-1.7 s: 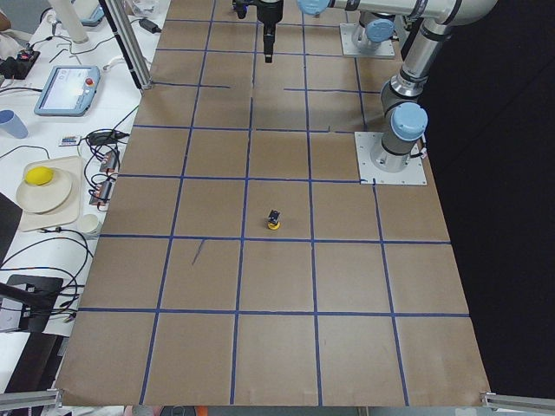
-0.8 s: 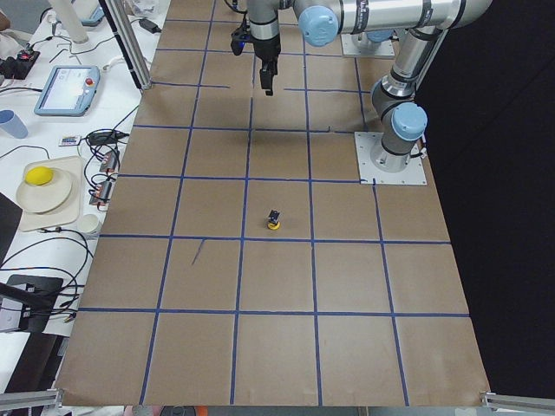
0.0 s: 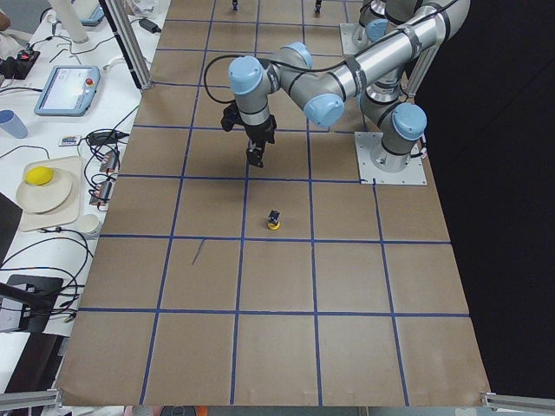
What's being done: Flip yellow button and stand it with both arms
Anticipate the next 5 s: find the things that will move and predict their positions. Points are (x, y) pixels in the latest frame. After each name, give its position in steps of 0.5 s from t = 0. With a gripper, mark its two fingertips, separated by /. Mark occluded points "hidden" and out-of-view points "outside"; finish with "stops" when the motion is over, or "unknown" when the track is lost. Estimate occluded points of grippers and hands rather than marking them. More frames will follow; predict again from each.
yellow button with black body: (274, 220) (274, 220) (274, 220) (274, 220) (274, 220) (270, 175) (266, 121) (263, 64) hidden hidden hidden
robot's left gripper: (261, 169)/(272, 147) (258, 212)/(270, 191) (265, 225)/(278, 204) (268, 225)/(279, 206) (272, 221)/(277, 212) (269, 201)/(275, 192) (267, 134)/(271, 124) (260, 57)/(262, 46) (259, 6)/outside outside outside

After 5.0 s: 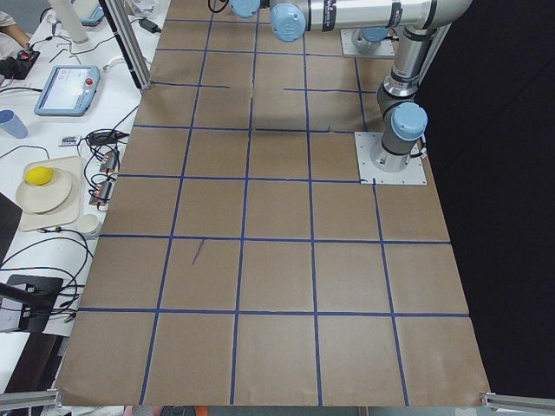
robot's left gripper: outside outside outside outside outside outside outside outside (255, 2)/outside (260, 39)/(260, 12) (257, 60)/(261, 42)

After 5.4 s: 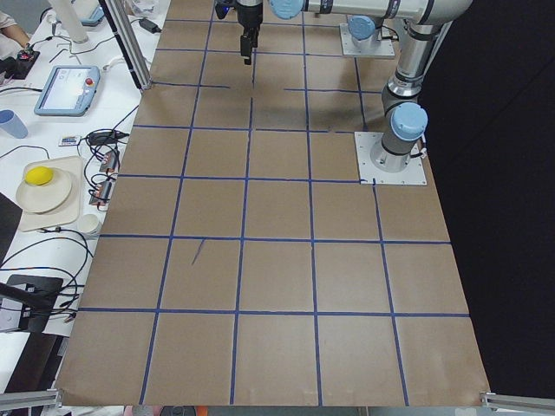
robot's right gripper: outside outside outside outside (268, 2)/outside (270, 1)/outside (269, 0)/outside outside outside outside outside

